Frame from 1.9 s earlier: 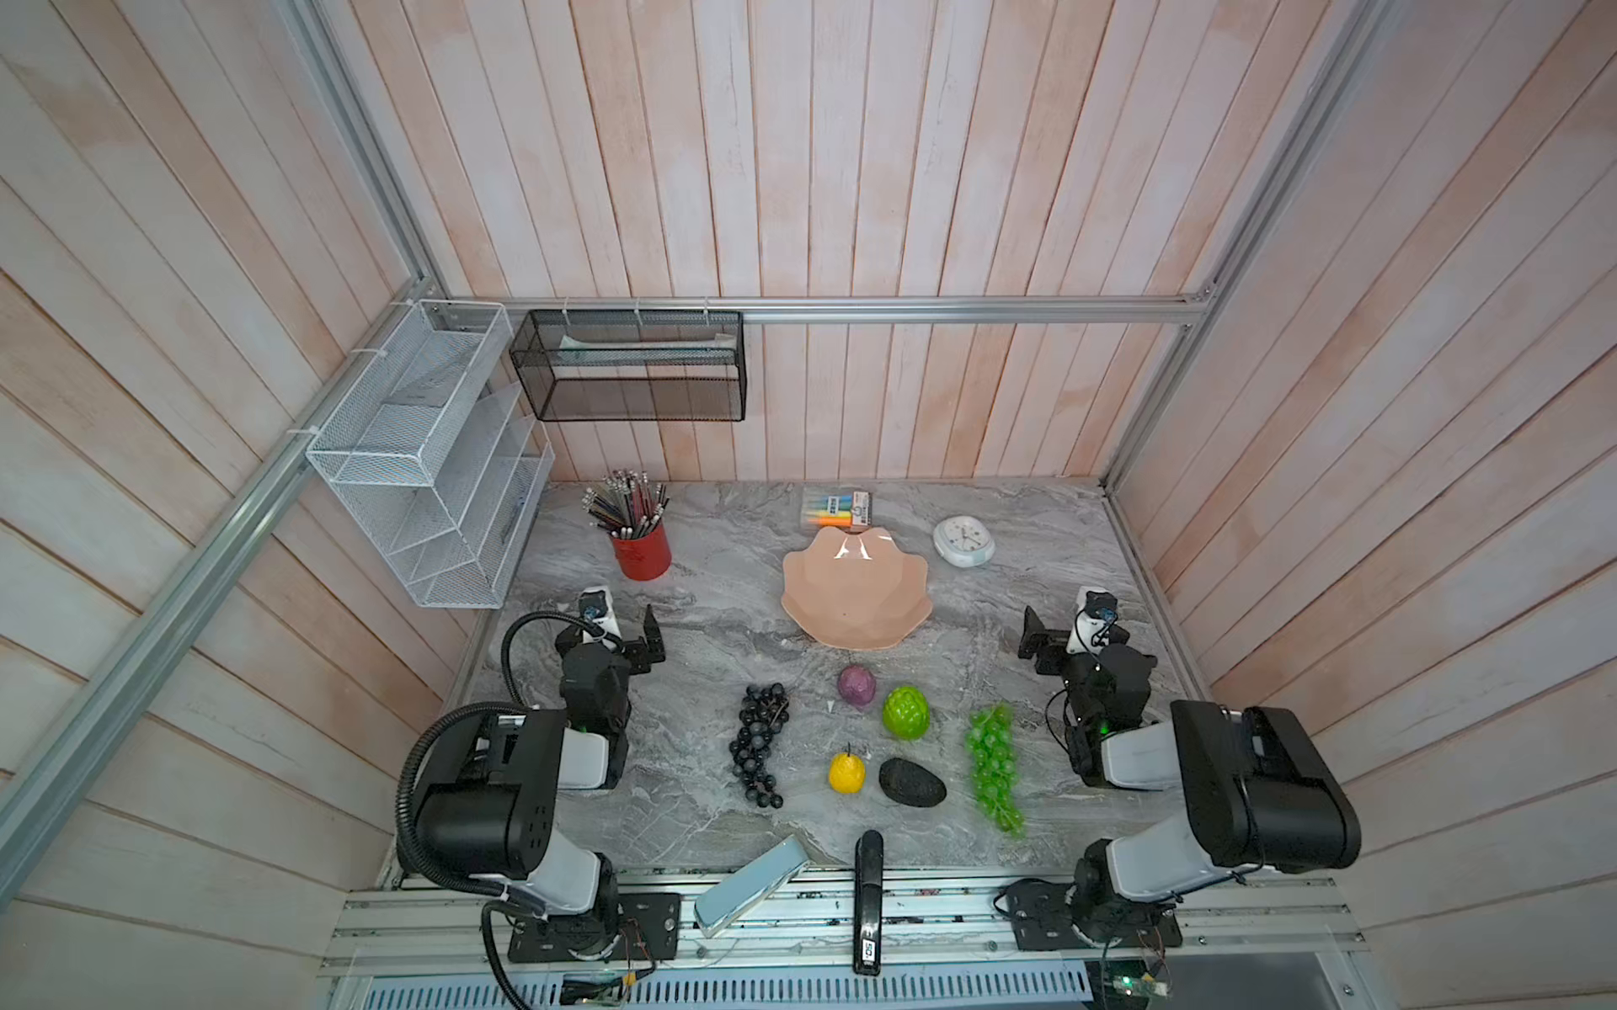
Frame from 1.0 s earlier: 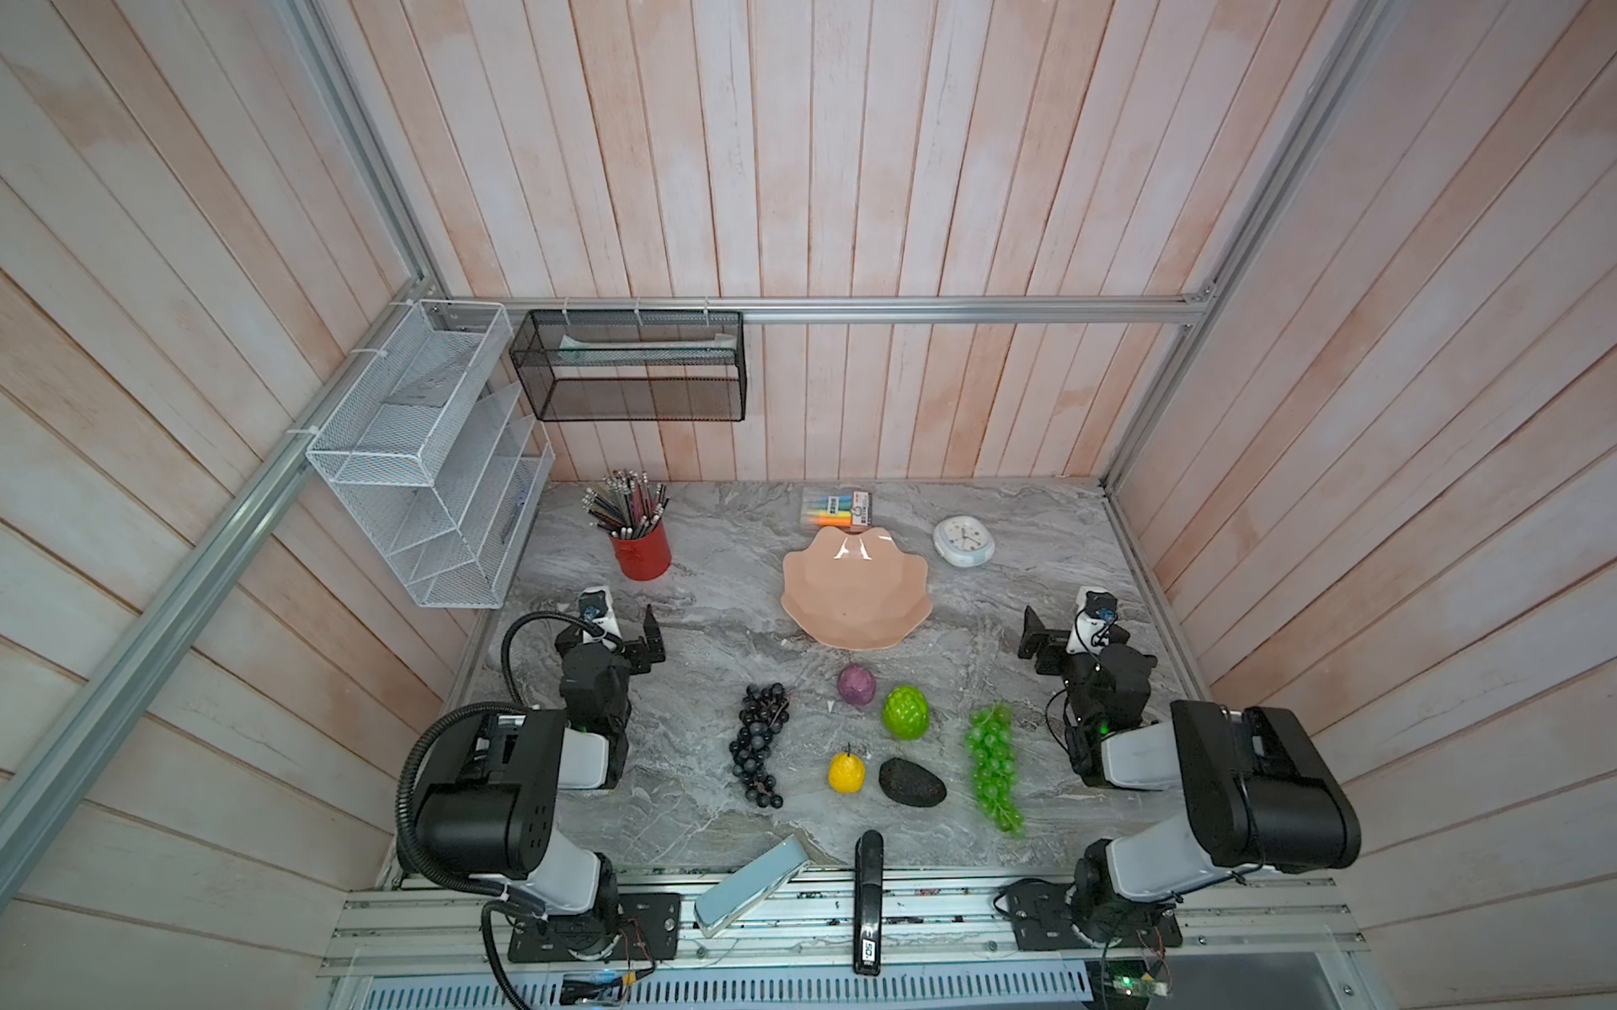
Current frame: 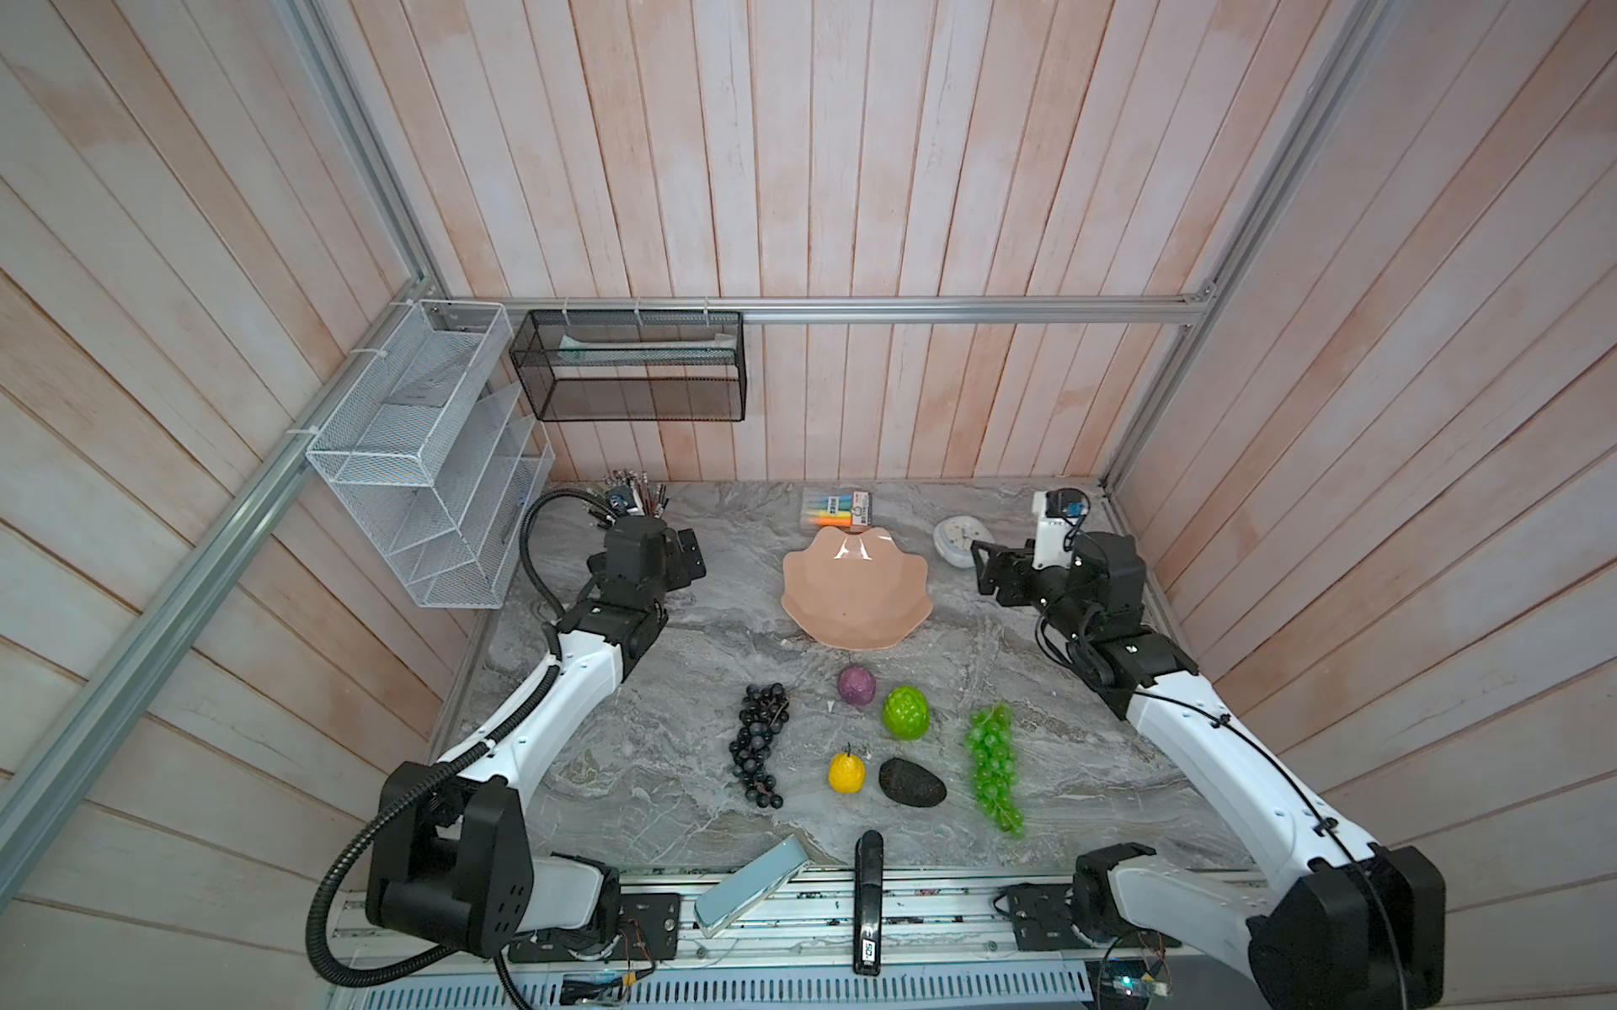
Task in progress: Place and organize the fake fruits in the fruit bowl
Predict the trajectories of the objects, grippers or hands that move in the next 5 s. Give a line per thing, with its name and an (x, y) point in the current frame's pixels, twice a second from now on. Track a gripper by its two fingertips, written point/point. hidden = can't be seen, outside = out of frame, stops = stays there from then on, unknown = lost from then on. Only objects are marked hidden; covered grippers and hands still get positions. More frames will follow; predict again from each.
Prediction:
bumpy round green fruit: (905, 712) (905, 712) (905, 712) (909, 712) (918, 639) (882, 566) (862, 558) (854, 576) stops
robot's left gripper: (622, 554)/(684, 537) (646, 571)/(707, 555) (648, 572)/(709, 554) (648, 573)/(709, 555) (640, 571)/(702, 552) (635, 572)/(697, 551) (630, 575)/(692, 554) (629, 578)/(692, 557) (645, 585)/(707, 566) (764, 638)/(819, 637) (828, 670)/(880, 673)
robot's right gripper: (974, 544)/(1024, 544) (878, 673)/(925, 659) (878, 705)/(922, 690) (886, 713)/(920, 701) (896, 658)/(932, 649) (860, 562)/(893, 555) (835, 556)/(866, 547) (829, 575)/(859, 563) (828, 577)/(872, 558) (867, 544)/(916, 528) (940, 566)/(989, 564)

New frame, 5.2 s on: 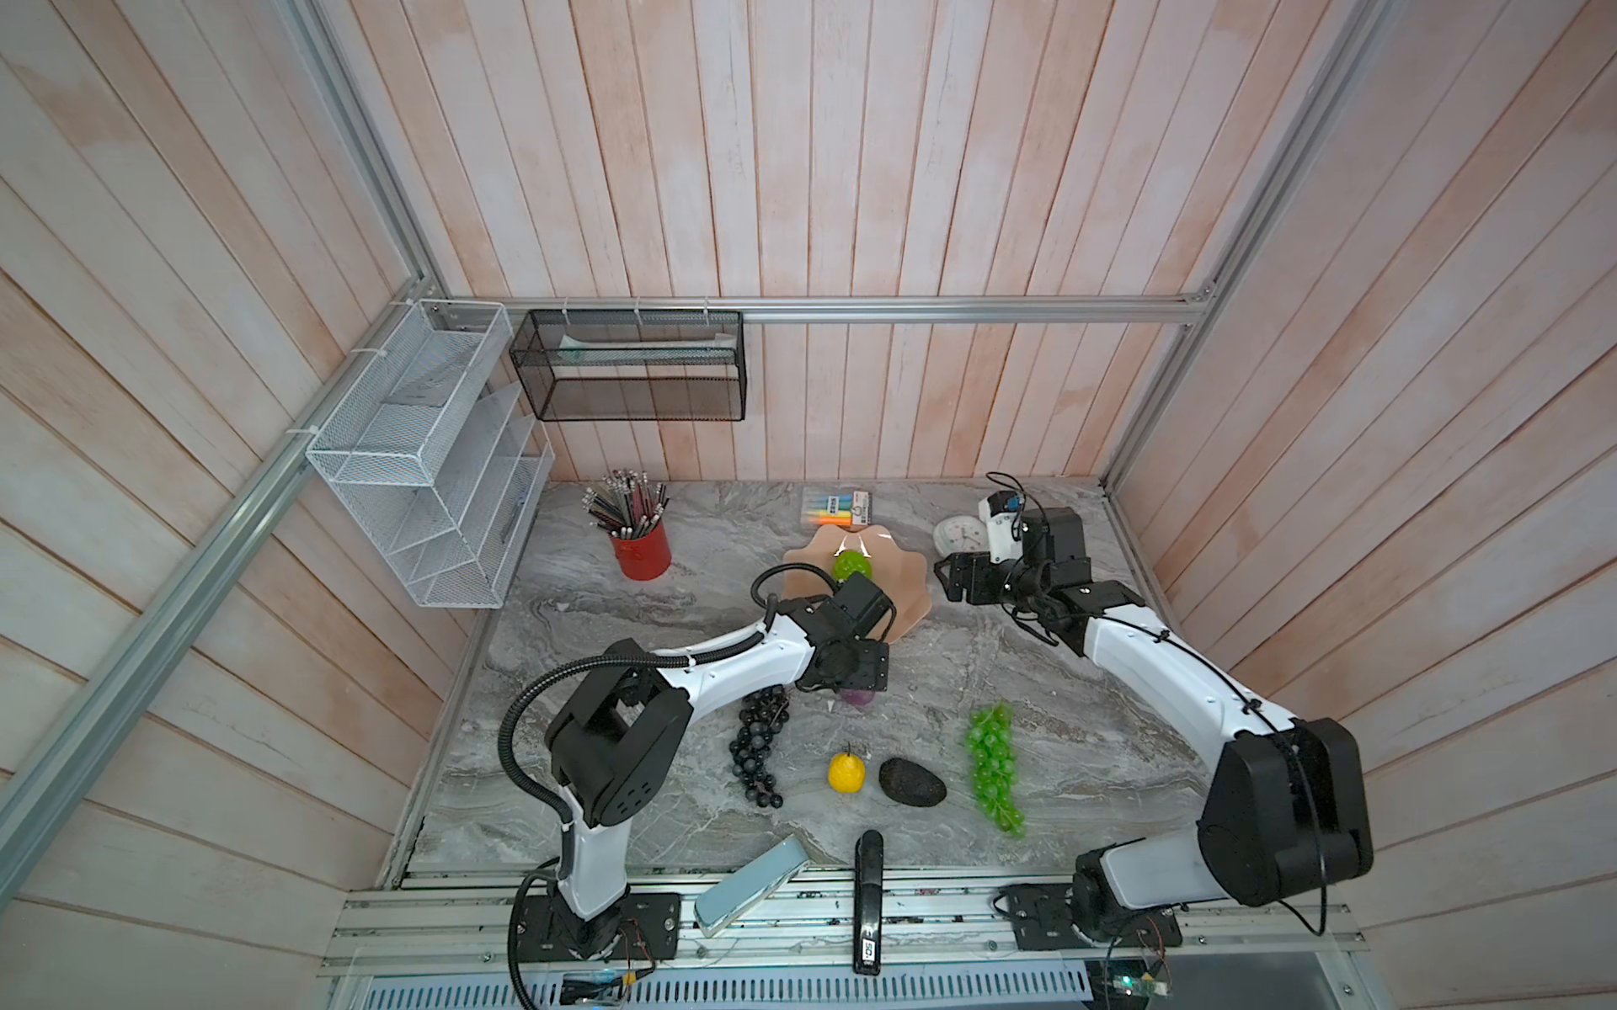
round purple fruit: (857, 682) (854, 684) (847, 685) (831, 679) (816, 576) (820, 577) (826, 582) stops
robot's left gripper: (828, 672)/(879, 675) (832, 675)/(875, 679) (832, 683)/(862, 685) (810, 655)/(840, 654) (802, 571)/(831, 569) (808, 563)/(834, 562) (815, 574)/(841, 573) (813, 579)/(849, 577) (802, 561)/(844, 559) (761, 622)/(806, 618) (748, 642)/(792, 635)
robot's right gripper: (936, 568)/(984, 565) (934, 570)/(979, 567) (933, 572)/(977, 569) (933, 565)/(975, 565) (920, 558)/(961, 555) (923, 578)/(964, 574) (925, 587)/(967, 583) (932, 580)/(975, 575) (921, 592)/(964, 585) (879, 728)/(923, 709) (878, 787)/(920, 767)

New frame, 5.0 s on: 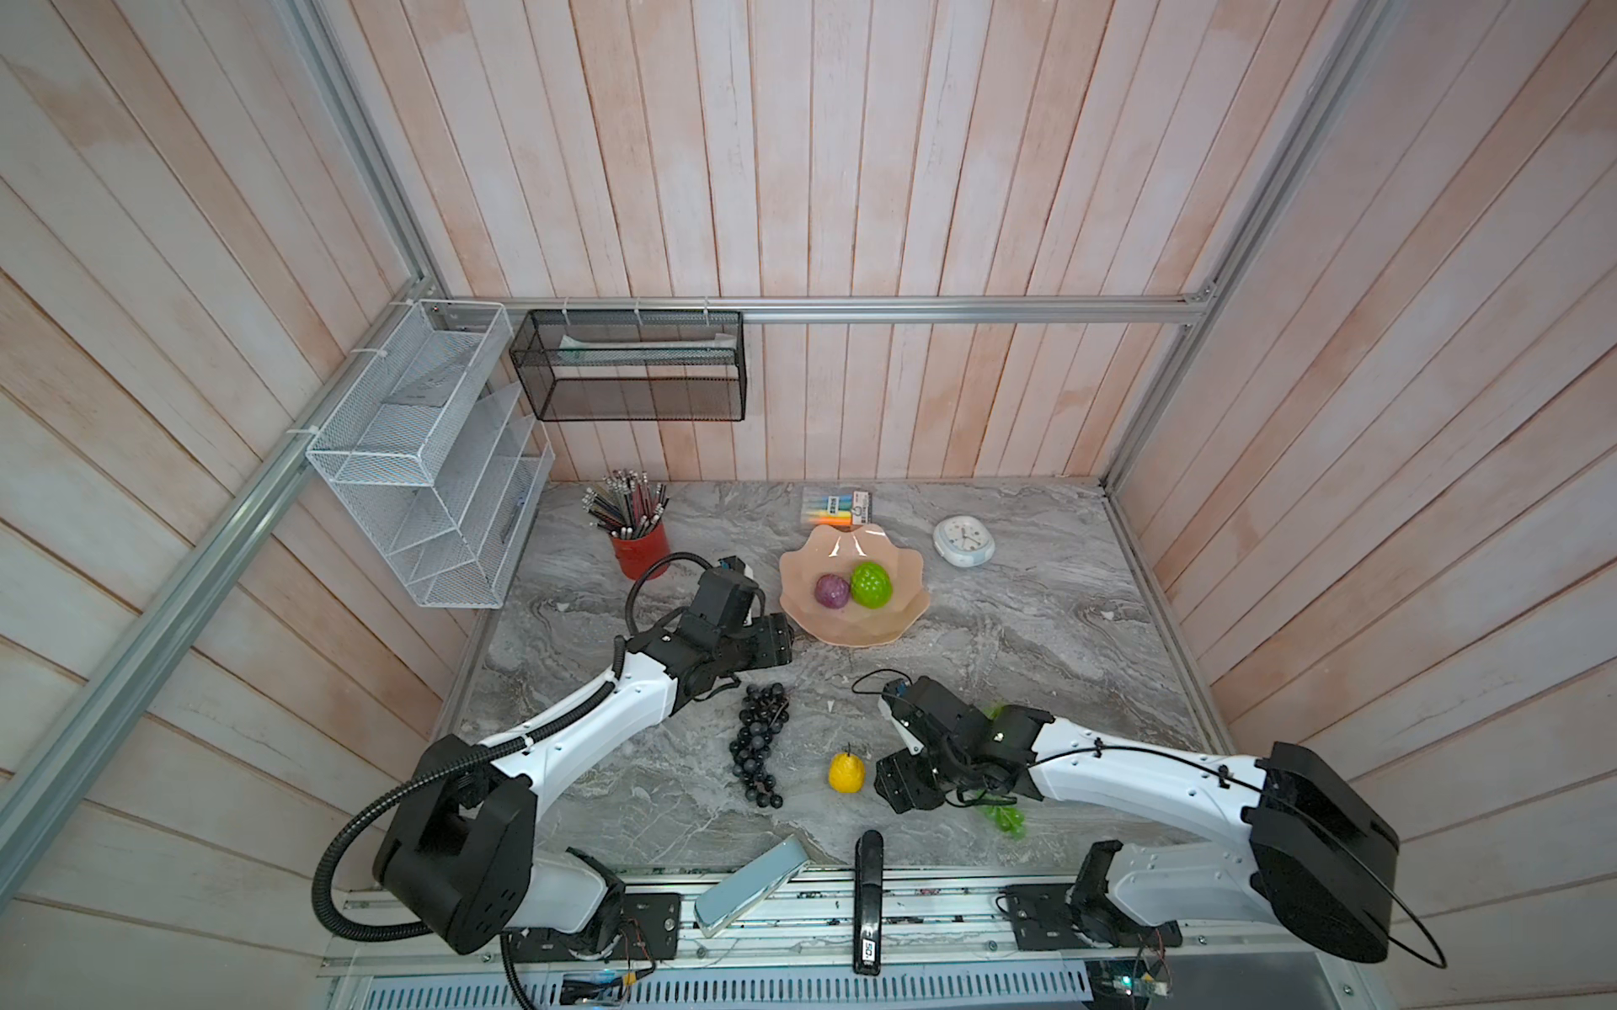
dark avocado: (912, 783) (912, 752) (902, 627) (870, 610) stops
robot's left gripper: (748, 642)/(792, 635) (740, 641)/(785, 634) (731, 641)/(776, 634) (723, 653)/(768, 644) (719, 651)/(764, 642) (720, 644)/(769, 636) (766, 649)/(814, 650) (830, 729)/(878, 744) (834, 764)/(881, 780) (838, 772)/(867, 782) (824, 724)/(853, 729)
robot's right gripper: (878, 787)/(920, 767) (889, 788)/(918, 776) (877, 610)/(905, 603) (847, 619)/(871, 610) (842, 618)/(867, 607) (840, 612)/(876, 595) (869, 587)/(910, 569) (907, 631)/(950, 621) stops

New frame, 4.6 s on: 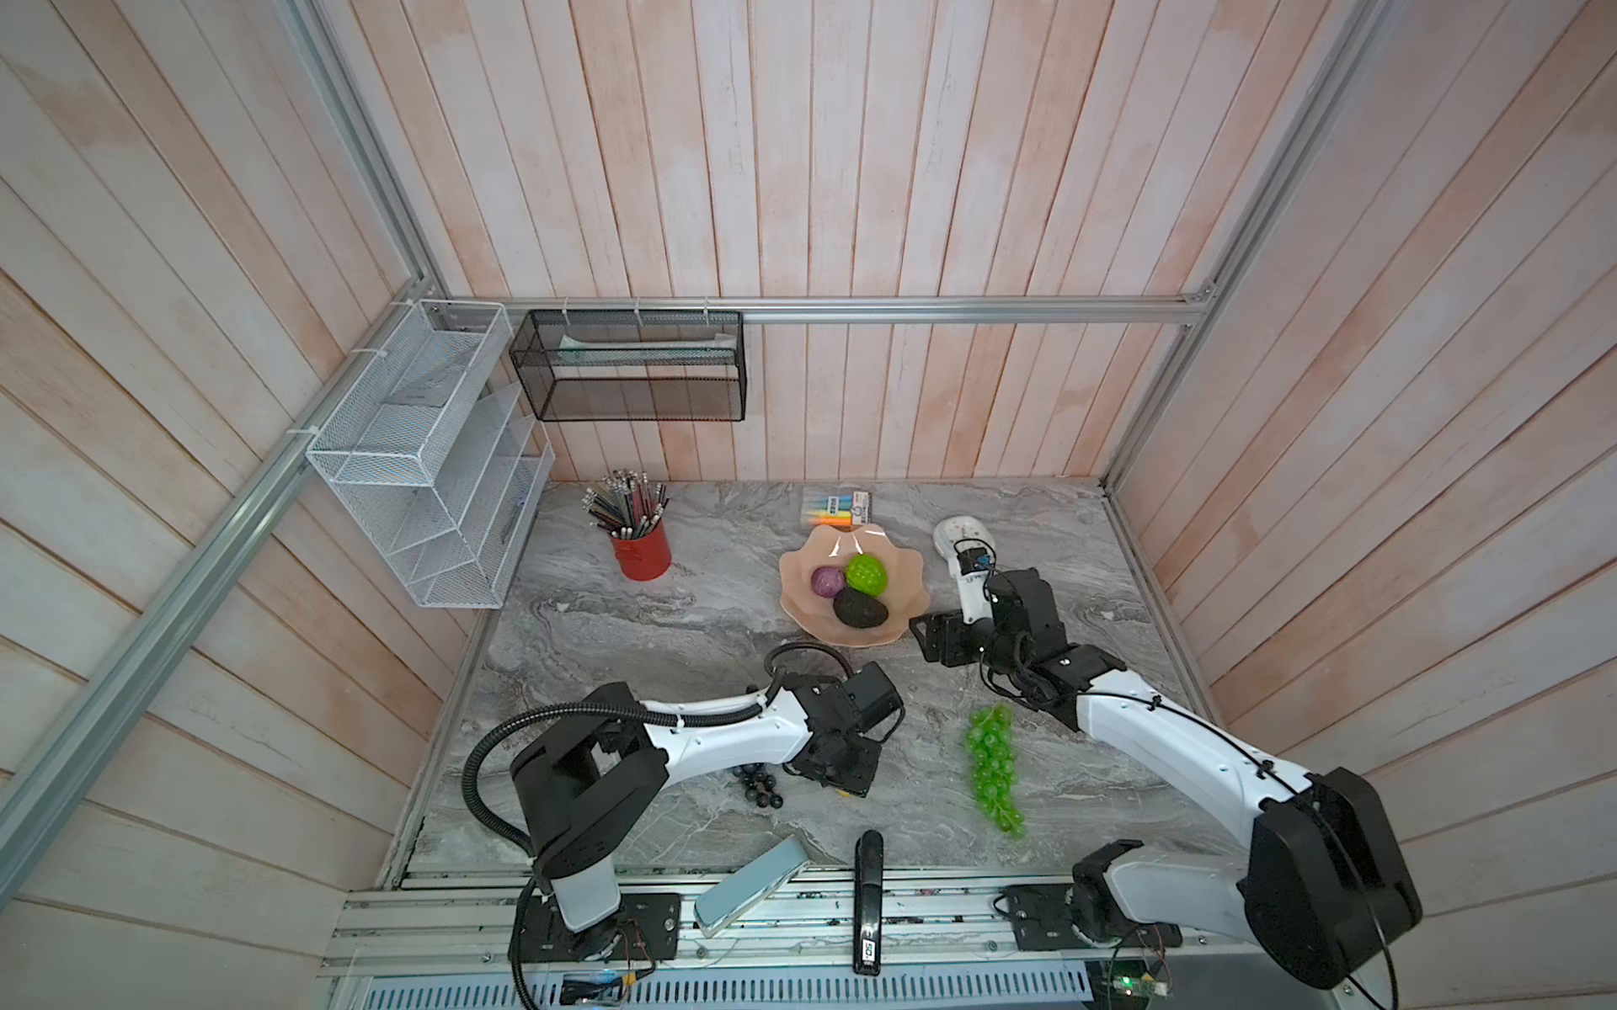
yellow lemon: (846, 773) hidden hidden hidden hidden (824, 614) stops
robot's left gripper: (836, 772)/(866, 783) (811, 668)/(839, 668) (812, 594)/(838, 592) (812, 603)/(837, 601) (812, 606)/(849, 603) (802, 580)/(842, 579) (781, 621)/(821, 619) stops
robot's right gripper: (912, 622)/(954, 616) (914, 621)/(955, 614) (918, 618)/(959, 612) (924, 629)/(965, 623) (937, 637)/(979, 632) (970, 643)/(1006, 645) (972, 678)/(1008, 685) (972, 707)/(1009, 714) (994, 712)/(1009, 715) stops

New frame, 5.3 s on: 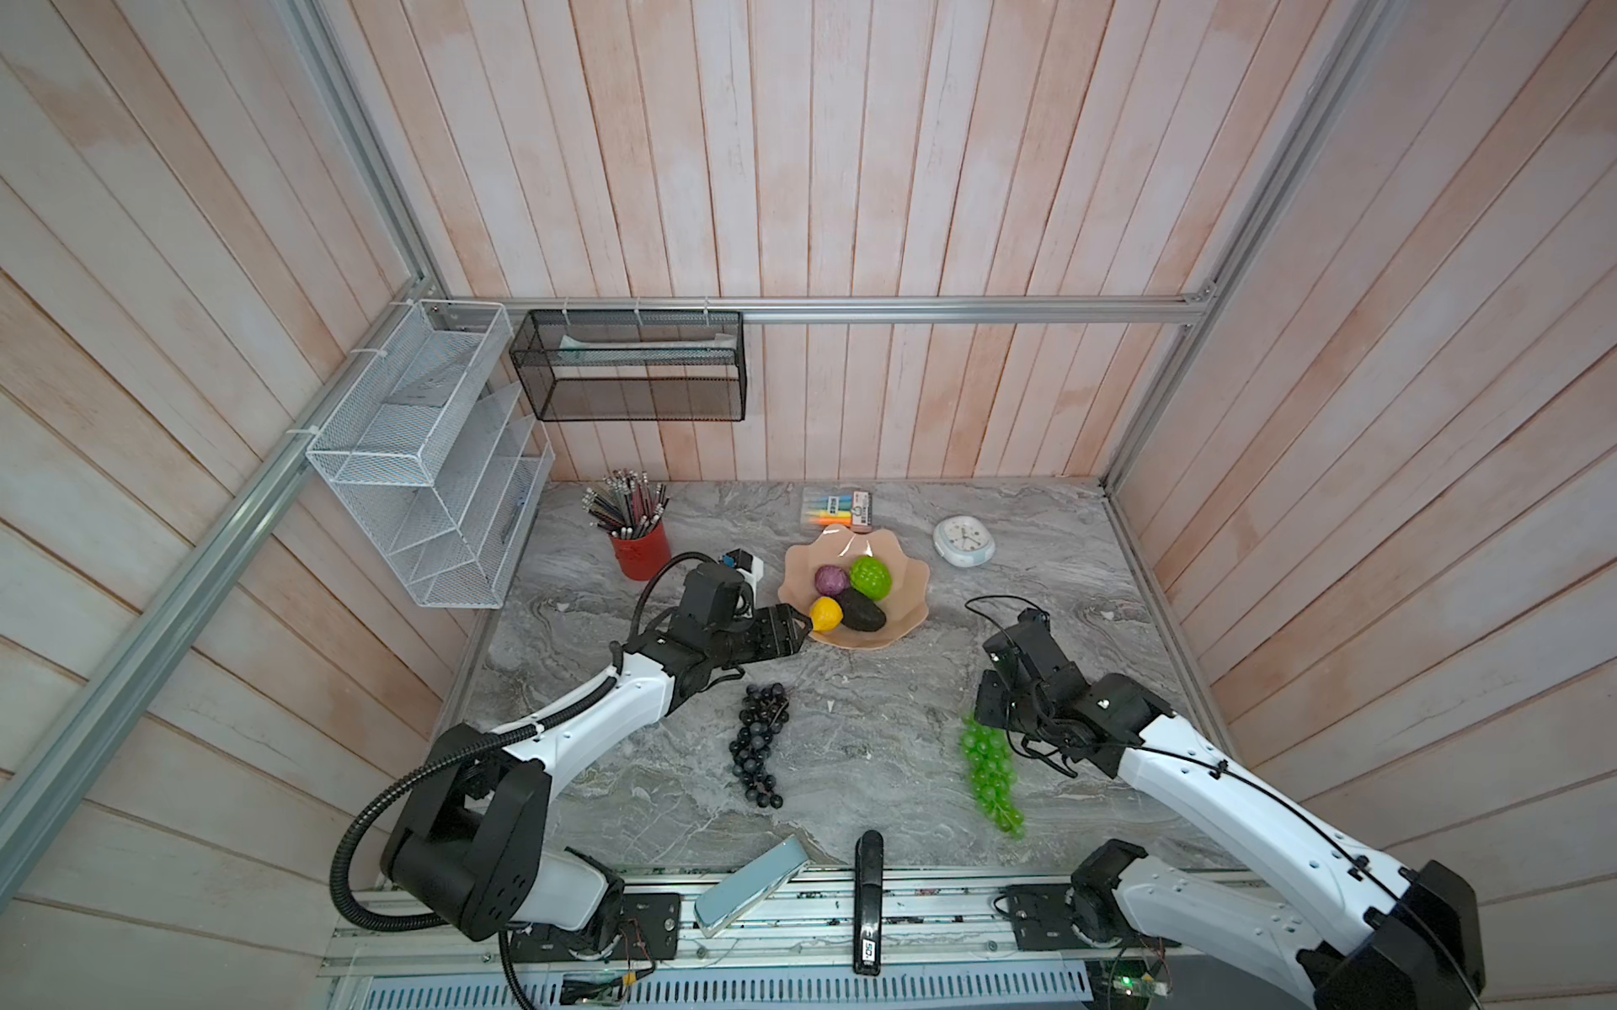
green grape bunch: (990, 768) (981, 703) (952, 621) (890, 581) (857, 590) (850, 598) (863, 607) (883, 604) stops
robot's left gripper: (775, 632)/(811, 624) (771, 633)/(807, 624) (759, 637)/(797, 629) (752, 634)/(790, 626) (745, 639)/(785, 631) (744, 640)/(783, 632) (745, 643)/(784, 635) (746, 648)/(785, 639) (748, 645)/(787, 636) (758, 644)/(796, 635) (753, 656)/(792, 647)
robot's right gripper: (996, 695)/(998, 695) (997, 662)/(999, 662) (972, 573)/(974, 573) (907, 550)/(908, 550) (862, 544)/(864, 544) (853, 560)/(854, 560) (893, 567)/(894, 567) (916, 561)/(917, 561) (912, 555)/(914, 555) (906, 549)/(908, 549) (900, 548)/(901, 548)

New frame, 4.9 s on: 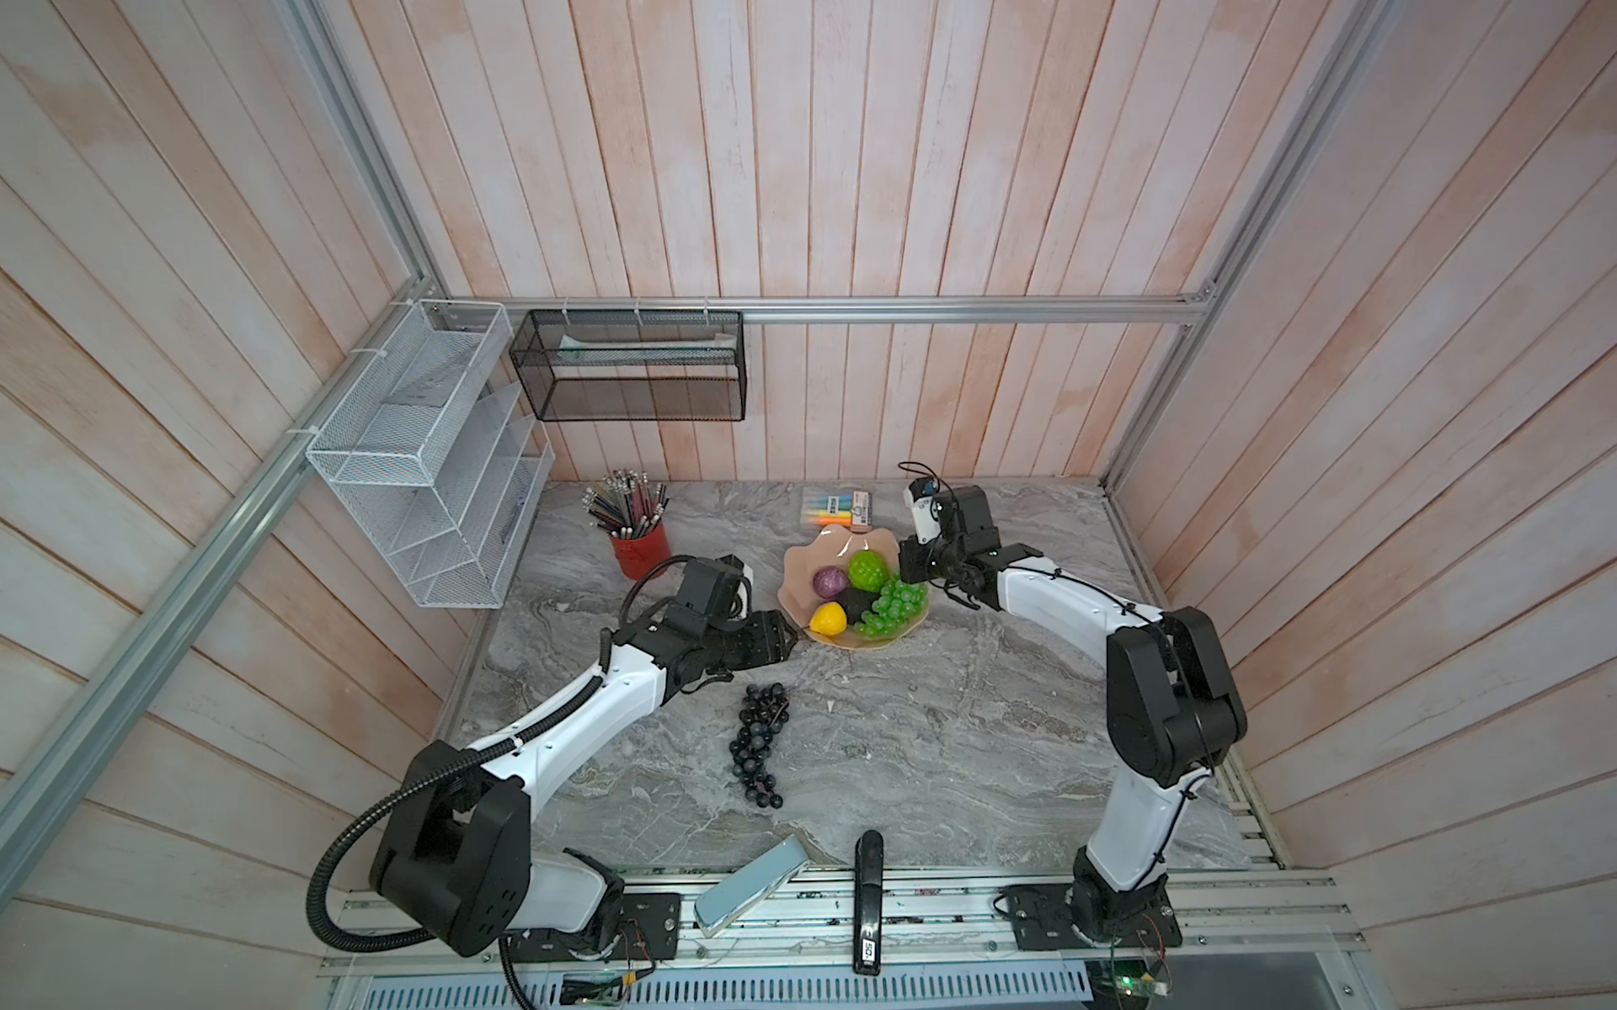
robot's left gripper: (758, 647)/(796, 638) (735, 682)/(776, 673) (749, 684)/(786, 684) (769, 697)/(797, 702) (774, 704)/(790, 708) (777, 706)/(785, 708) (784, 713)/(785, 713) (789, 706)/(790, 707) (784, 693)/(800, 696) (780, 716)/(799, 722) (782, 712)/(786, 714)
robot's right gripper: (902, 549)/(903, 549) (885, 549)/(909, 542) (880, 551)/(915, 538) (893, 590)/(927, 580) (904, 597)/(936, 590) stops

